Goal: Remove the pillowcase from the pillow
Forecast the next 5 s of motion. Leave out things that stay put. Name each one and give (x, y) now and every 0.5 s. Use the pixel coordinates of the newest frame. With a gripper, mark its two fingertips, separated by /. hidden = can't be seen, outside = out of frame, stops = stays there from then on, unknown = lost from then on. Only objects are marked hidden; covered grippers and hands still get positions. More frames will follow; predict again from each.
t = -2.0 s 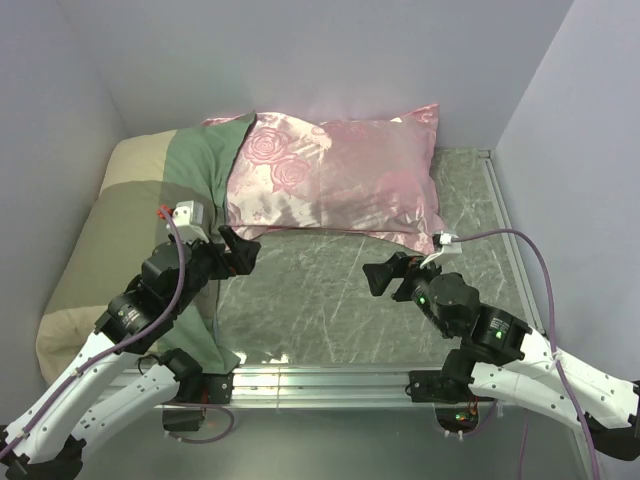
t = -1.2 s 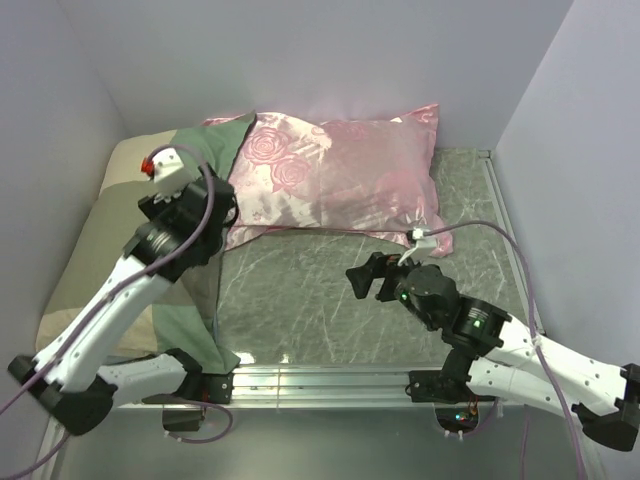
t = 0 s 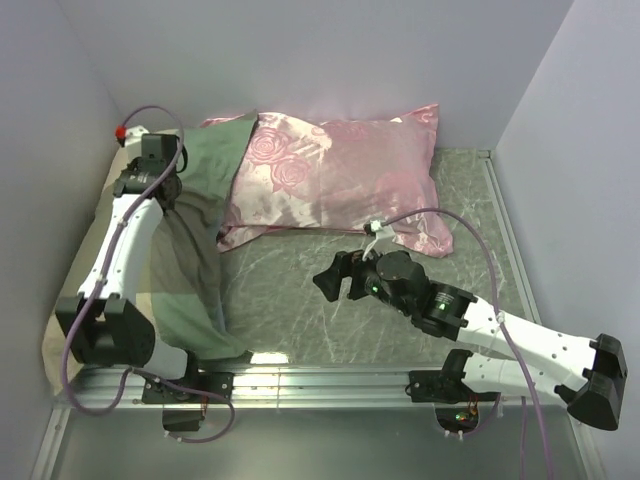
green, beige and blue pillowcase: (152, 252) (192, 220) (232, 246) (274, 274) (283, 292) (304, 288) (304, 265) (302, 243) (292, 240) (285, 234) (282, 226)
robot's left gripper: (151, 198)/(151, 198) (160, 159)/(160, 159) (230, 200)/(230, 200) (266, 230)/(266, 230) (293, 257)/(293, 257) (284, 180)/(302, 184) (278, 136)/(311, 139) (243, 172)/(279, 174) (259, 227)/(277, 228) (243, 178)/(243, 178) (254, 155)/(256, 155)
robot's right gripper: (315, 278)/(343, 269) (309, 269)/(338, 262) (342, 230)/(371, 230) (357, 238)/(382, 242) (382, 258)/(382, 258) (359, 203)/(359, 203) (353, 181)/(353, 181) (349, 167)/(349, 167) (345, 161)/(346, 162) (368, 160)/(386, 168) (364, 215)/(388, 218)

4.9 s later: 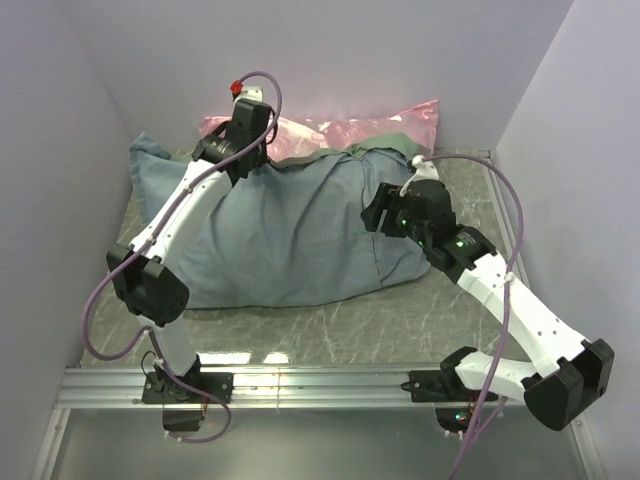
green, beige and blue pillowcase: (282, 226) (280, 228) (280, 229) (282, 232) (298, 248) (288, 252) (290, 248) (286, 248) (286, 248) (284, 242) (268, 248)
white pillow: hidden (288, 230) (288, 230) (288, 232) (304, 246) (294, 250) (292, 246) (290, 246) (290, 246) (286, 240) (270, 246)
robot's left gripper: (252, 155)/(253, 155) (271, 149)/(298, 152) (335, 212)/(365, 220) (341, 219)/(341, 219) (284, 209)/(284, 209) (280, 220)/(290, 221) (346, 181)/(378, 189) (347, 222)/(375, 229) (358, 224)/(358, 224) (338, 205)/(338, 205) (313, 214)/(313, 214)
robot's right gripper: (363, 213)/(387, 216) (392, 215)/(392, 215) (407, 211)/(407, 211) (427, 209)/(427, 209) (439, 209)/(439, 209) (414, 232)/(416, 234) (401, 234)/(415, 242) (385, 242)/(404, 250) (396, 261)/(400, 263) (408, 277)/(409, 277) (391, 270)/(397, 276)

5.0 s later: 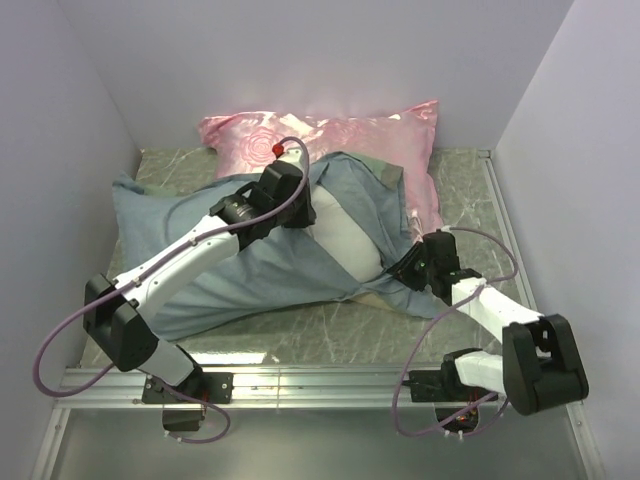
green, beige and blue pillowcase: (268, 248) (262, 248) (258, 248) (258, 248) (257, 243) (251, 252) (242, 259) (228, 274) (228, 276) (239, 280) (239, 288)
white pillow: (270, 246) (266, 246) (264, 246) (264, 246) (262, 242) (257, 247) (251, 260) (240, 278) (240, 280) (249, 284) (261, 285)
robot's left gripper: (313, 214)/(313, 214) (323, 222)/(347, 229) (337, 250)/(366, 261) (351, 252)/(351, 252) (341, 231)/(341, 231) (329, 206)/(329, 206) (311, 285)/(311, 285) (304, 303)/(304, 303) (305, 308)/(305, 308) (303, 312)/(303, 312) (291, 295)/(291, 295)
robot's right gripper: (391, 270)/(397, 276) (374, 269)/(381, 274) (372, 271)/(376, 275) (370, 267)/(375, 272) (374, 256)/(374, 256) (352, 267)/(352, 267) (355, 271)/(365, 277) (370, 249)/(386, 255) (365, 261)/(372, 264) (403, 241)/(403, 241) (398, 242)/(398, 242)

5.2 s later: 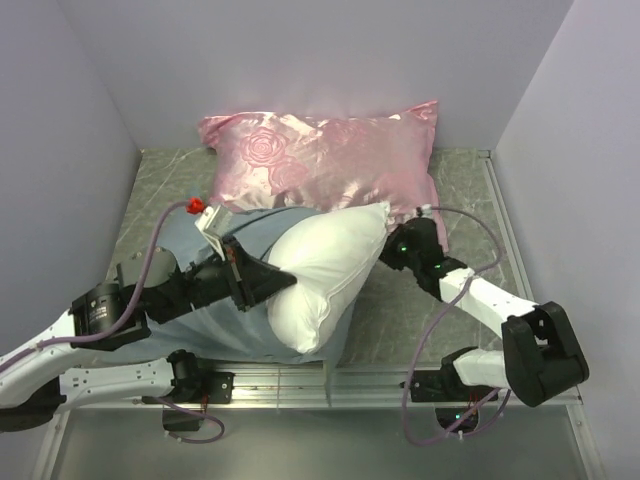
green, beige and blue pillowcase: (235, 292) (258, 295) (255, 297) (256, 300) (255, 301) (254, 301) (272, 291) (308, 272) (327, 264) (346, 260) (348, 260)
white pillow: (266, 284) (290, 281) (283, 292) (284, 296) (285, 297) (286, 298) (308, 283) (351, 252) (368, 239) (390, 230) (392, 232)
robot's left gripper: (296, 277)/(296, 277) (348, 262)/(348, 262) (364, 277)/(364, 277) (380, 290)/(394, 293) (338, 278)/(357, 279) (344, 285)/(344, 285) (357, 282)/(358, 282) (274, 257)/(294, 251) (238, 297)/(260, 283) (246, 308)/(264, 293) (265, 307)/(281, 295)
robot's right gripper: (372, 248)/(372, 248) (371, 253)/(384, 261) (407, 246)/(423, 260) (393, 275)/(410, 288) (385, 279)/(401, 288) (377, 283)/(391, 289) (386, 277)/(386, 277) (435, 195)/(436, 196) (444, 181)/(445, 182) (460, 172)/(462, 172) (462, 173)/(463, 174)

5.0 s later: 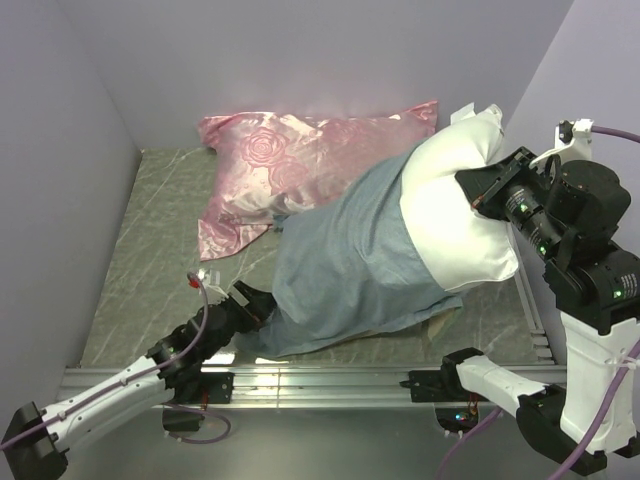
green, beige and blue pillowcase: (348, 260) (348, 260) (356, 256) (355, 251) (316, 246) (262, 243) (235, 261) (233, 272) (233, 277) (238, 279) (246, 273)
white pillow: (392, 232) (392, 231) (402, 228) (425, 229) (434, 231) (376, 230) (324, 252) (315, 274) (316, 282) (316, 283) (340, 262)
robot's left gripper: (264, 308)/(281, 295) (274, 308)/(287, 301) (284, 304)/(284, 304) (275, 276)/(275, 276) (214, 237)/(214, 237) (125, 215)/(125, 215) (134, 214)/(134, 214) (122, 239)/(139, 212) (218, 172)/(248, 163) (280, 223)/(284, 224) (231, 200)/(231, 200)
robot's right gripper: (462, 173)/(463, 174) (462, 173)/(463, 174) (469, 166)/(470, 166) (511, 167)/(512, 168) (552, 184)/(554, 185) (506, 174)/(508, 175) (419, 228)/(421, 229) (402, 252)/(428, 261) (390, 239)/(419, 247) (363, 260)/(372, 261) (382, 243)/(382, 243)

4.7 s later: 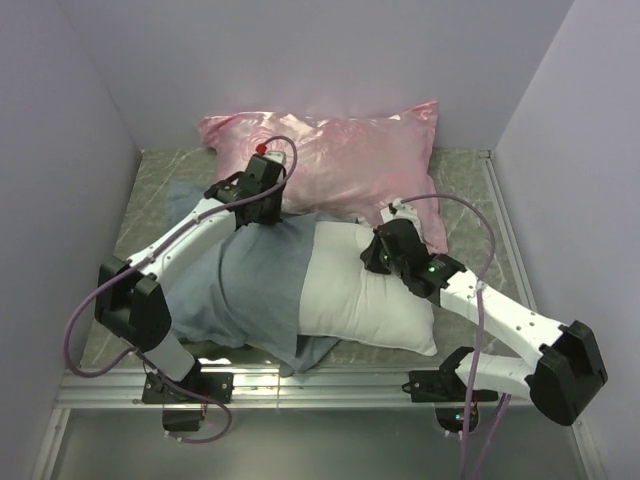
green, beige and blue pillowcase: (238, 280) (252, 267) (252, 267) (247, 269) (240, 274) (232, 279) (227, 281) (230, 283) (228, 264) (228, 276) (230, 278)
white pillow: (316, 284) (360, 243) (368, 233) (376, 235) (384, 240) (390, 246) (395, 251) stops
robot's left gripper: (272, 216)/(272, 216) (209, 201)/(209, 201) (193, 209)/(193, 209) (178, 215)/(178, 215) (137, 216)/(137, 216) (182, 196)/(204, 183) (260, 224)/(287, 222) (257, 203)/(292, 200) (194, 140)/(240, 129) (232, 247)/(268, 250) (211, 243)/(248, 236)
robot's right gripper: (364, 256)/(364, 256) (412, 205)/(412, 205) (446, 190)/(446, 190) (453, 200)/(453, 200) (507, 190)/(507, 190) (456, 206)/(456, 206) (456, 229)/(456, 229) (453, 217)/(476, 229) (443, 210)/(469, 222) (419, 226)/(443, 235) (400, 238)/(424, 243)

